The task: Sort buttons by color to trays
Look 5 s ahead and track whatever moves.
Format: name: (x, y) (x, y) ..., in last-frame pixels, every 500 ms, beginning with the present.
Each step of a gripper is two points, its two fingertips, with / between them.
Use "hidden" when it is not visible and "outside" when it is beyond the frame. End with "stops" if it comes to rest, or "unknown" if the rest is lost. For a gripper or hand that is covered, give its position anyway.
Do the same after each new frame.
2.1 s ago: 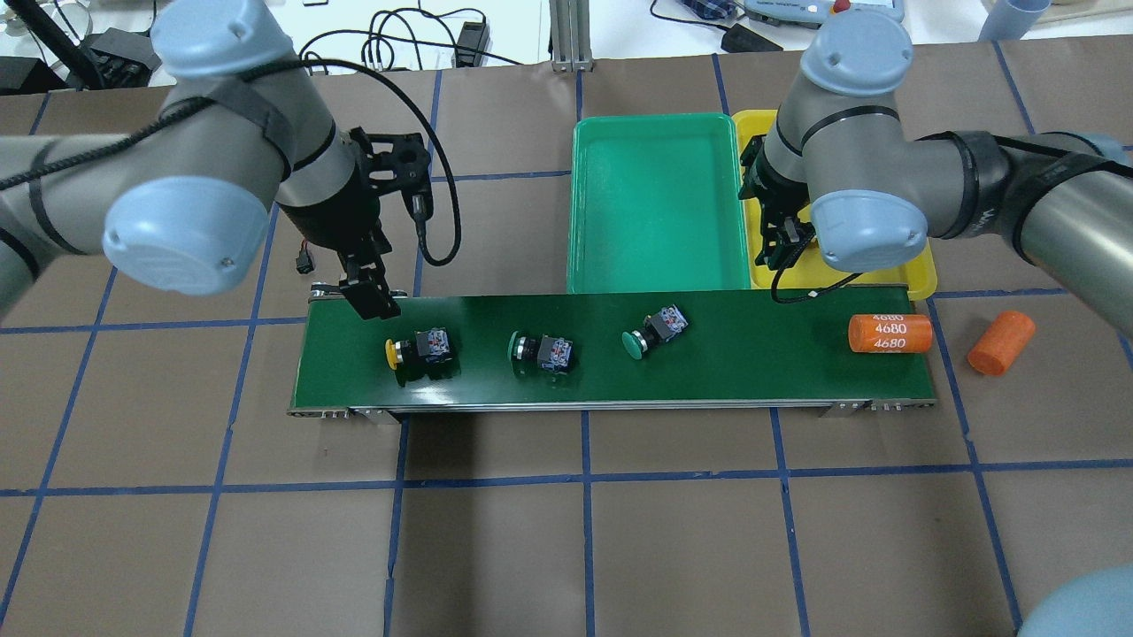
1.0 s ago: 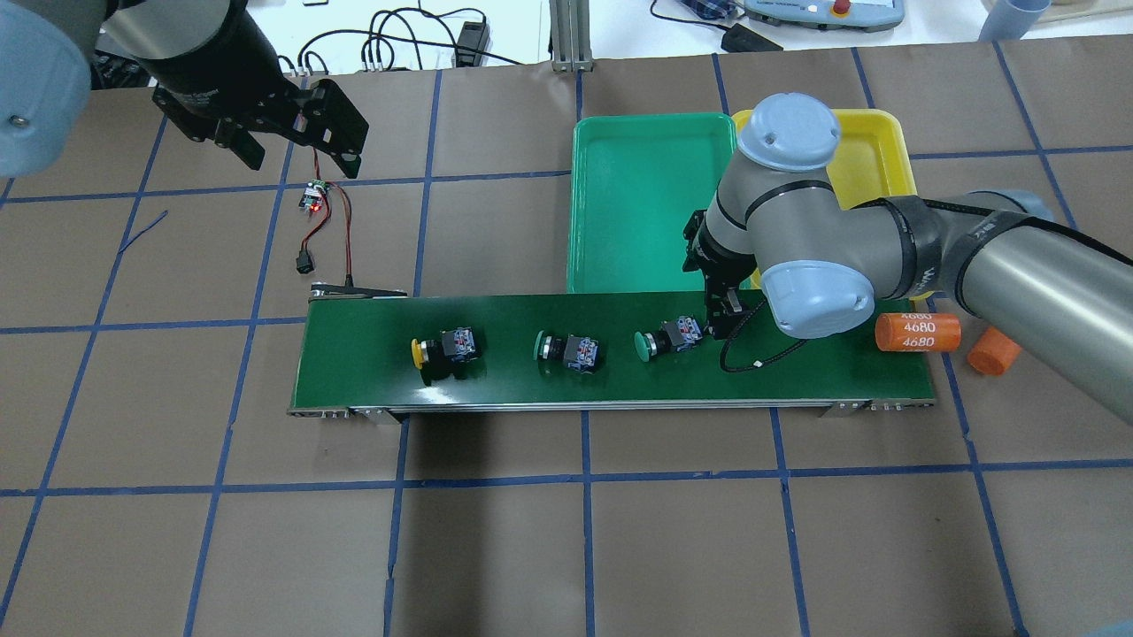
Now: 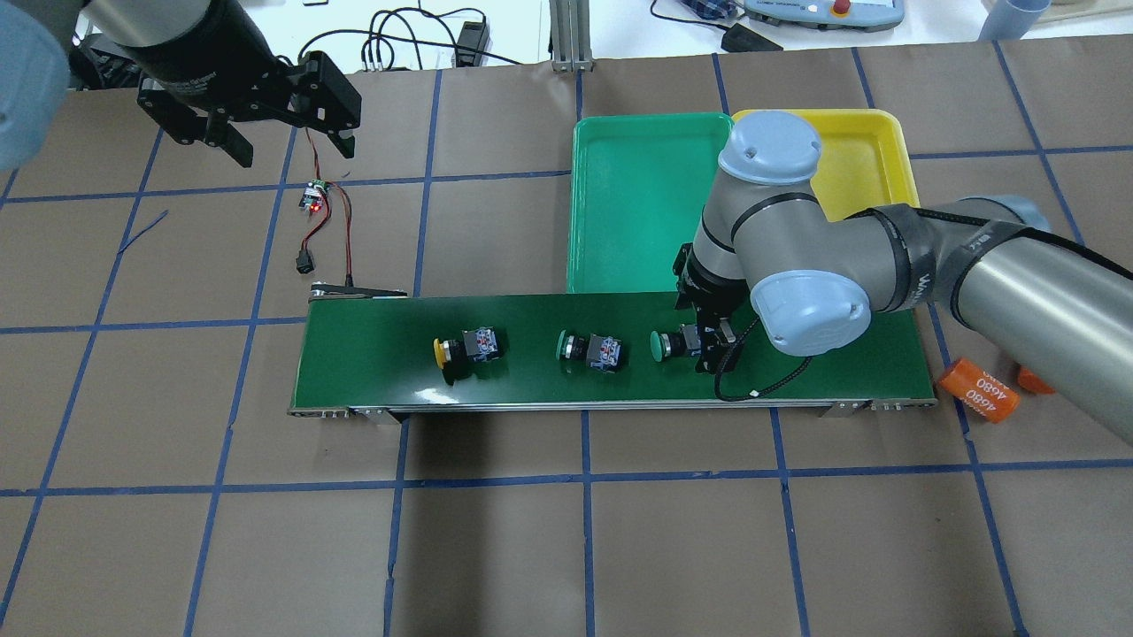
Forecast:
green push button: (683, 341) (698, 345) (711, 297) (705, 238) (693, 247) (685, 255) stops
green push button: (591, 350) (602, 350) (615, 350) (628, 350) (640, 349) (652, 349) (665, 349) (676, 348) (688, 346) (699, 345) (710, 340)
yellow push button: (466, 349) (478, 347) (491, 347) (504, 347) (516, 347) (528, 347) (541, 347) (552, 347) (564, 346) (576, 346) (588, 345)
plain orange cylinder: (1046, 363) hidden (1131, 405) hidden hidden (1129, 400) stops
robot's right gripper: (685, 309)/(704, 367) (692, 328)/(707, 369) (707, 283)/(718, 310) (698, 225)/(707, 250) (687, 227)/(698, 256) (700, 222)/(723, 275) (715, 286)/(733, 342) (706, 302)/(717, 360) (695, 325)/(706, 384) (697, 337)/(709, 393) (704, 331)/(711, 359)

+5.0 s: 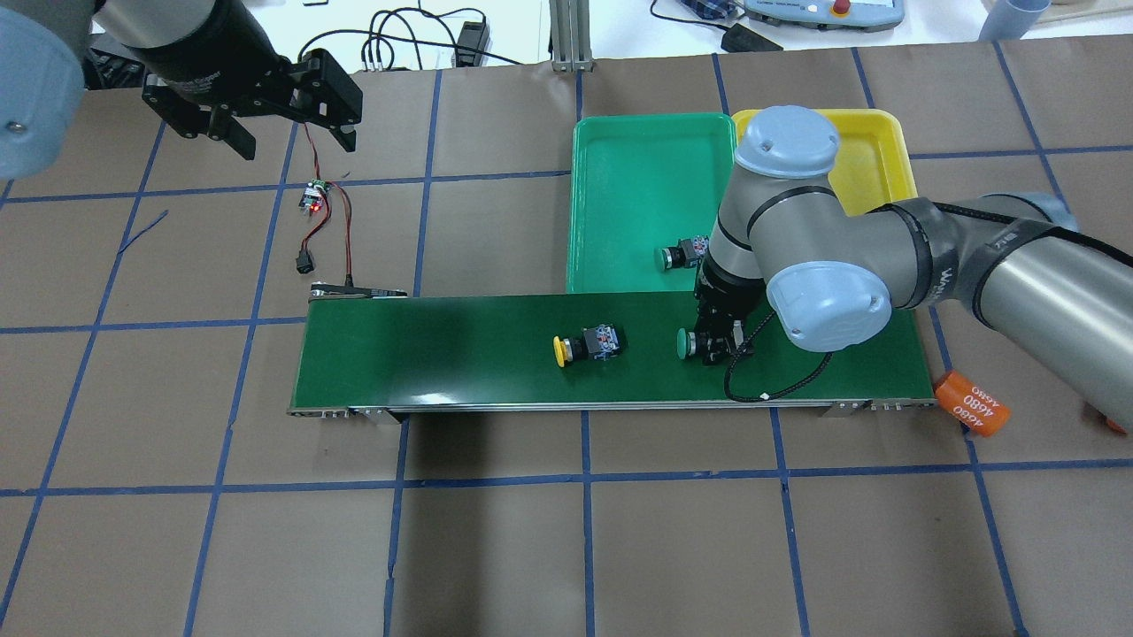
green push button: (710, 343) (701, 283) (685, 226) (662, 209) (653, 216) stops
yellow push button: (588, 345) (599, 345) (612, 345) (626, 345) (639, 345) (652, 345) (665, 345) (677, 344) (690, 333) (762, 267) (834, 215)
robot's right gripper: (704, 334)/(711, 361) (700, 268)/(707, 296) (676, 213)/(682, 239) (651, 182)/(658, 209) (664, 183)/(680, 239) (685, 267)/(701, 323) (688, 305)/(702, 362) (689, 320)/(703, 372) (696, 321)/(704, 345) (735, 261)/(744, 285) (837, 198)/(849, 222)

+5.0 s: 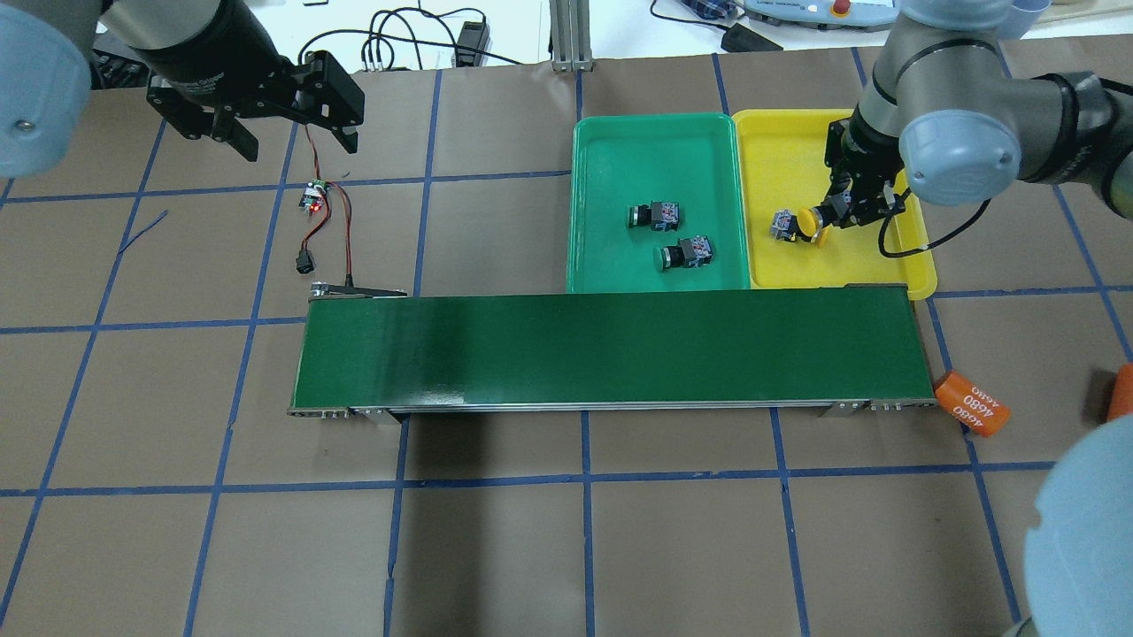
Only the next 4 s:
yellow push button: (834, 214) (843, 225) (852, 237) stops
robot's right gripper: (833, 199)/(845, 223) (863, 197)/(879, 219) (869, 164)/(913, 216) (901, 185)/(984, 231) (870, 248)/(974, 265) (856, 252)/(957, 259) (816, 258)/(913, 260) (810, 250)/(907, 250) (818, 241)/(917, 237)

